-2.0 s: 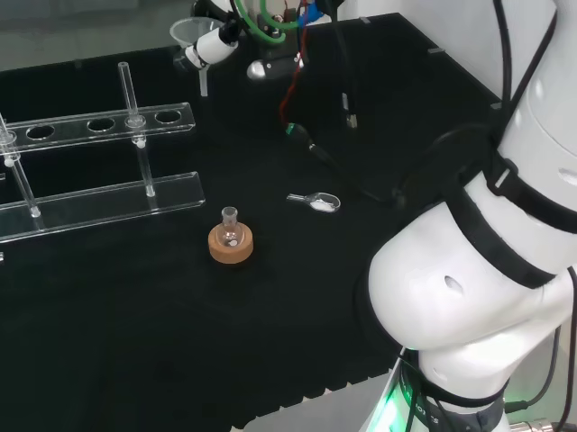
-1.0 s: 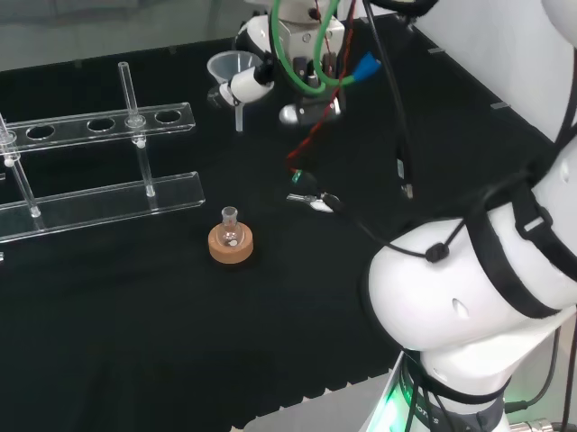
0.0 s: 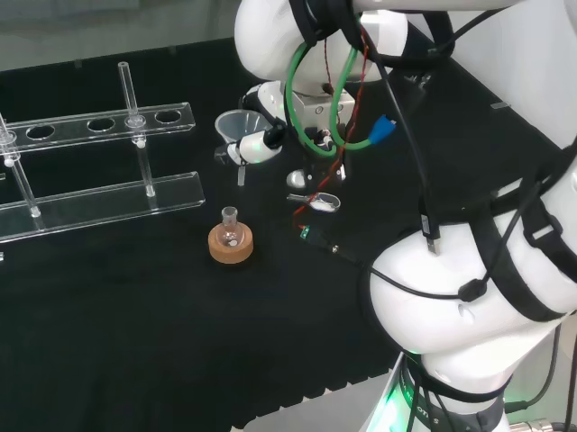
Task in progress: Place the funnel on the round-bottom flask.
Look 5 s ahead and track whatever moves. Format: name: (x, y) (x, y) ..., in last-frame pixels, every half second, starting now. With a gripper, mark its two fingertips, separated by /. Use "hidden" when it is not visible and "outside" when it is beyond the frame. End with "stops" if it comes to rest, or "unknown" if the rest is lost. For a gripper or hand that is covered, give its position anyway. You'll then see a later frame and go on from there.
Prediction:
translucent plastic funnel: (243, 139) (248, 150) (257, 142) (259, 124) (249, 116) (232, 113) (219, 124) (221, 134) (226, 145) (226, 158) (226, 168)
robot gripper: (222, 156)/(237, 127) (228, 169)/(242, 138) (239, 163)/(252, 131) (241, 145)/(253, 113) (231, 136)/(242, 105) (214, 134)/(224, 102) (201, 144)/(211, 113) (203, 155)/(213, 124) (208, 164)/(219, 134) (208, 174)/(221, 147) (209, 183)/(220, 156)

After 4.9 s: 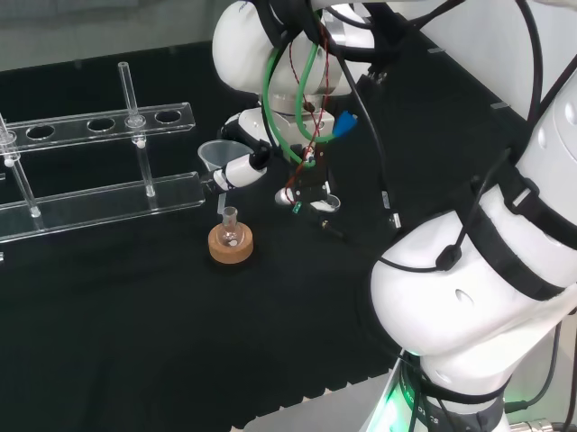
translucent plastic funnel: (225, 168) (230, 166) (232, 166) (233, 167) (236, 163) (235, 166) (235, 170) (236, 175) (234, 178) (233, 182) (231, 187)
robot gripper: (208, 184)/(219, 157) (213, 182)/(224, 154) (214, 183)/(226, 155) (215, 182)/(227, 155) (219, 179)/(231, 152) (217, 181)/(230, 154) (217, 185)/(230, 158) (218, 190)/(230, 163) (216, 193)/(229, 167) (215, 197)/(227, 171) (214, 202)/(226, 176)

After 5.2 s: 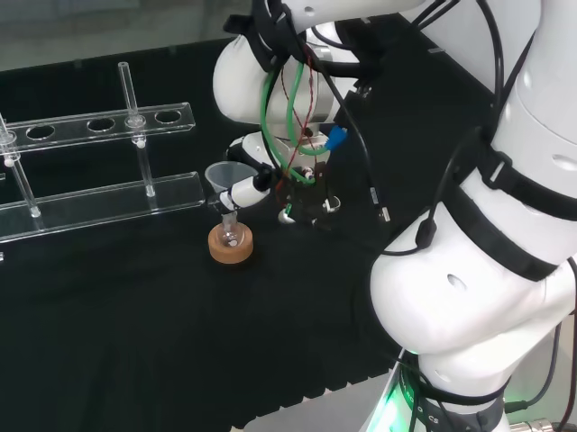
robot gripper: (214, 204)/(225, 178) (213, 207)/(225, 181) (212, 209)/(224, 183) (211, 209)/(223, 183) (210, 210)/(223, 183) (209, 212)/(222, 185) (208, 214)/(221, 185) (212, 215)/(221, 176) (218, 216)/(222, 162) (217, 211)/(223, 142) (212, 189)/(222, 113)

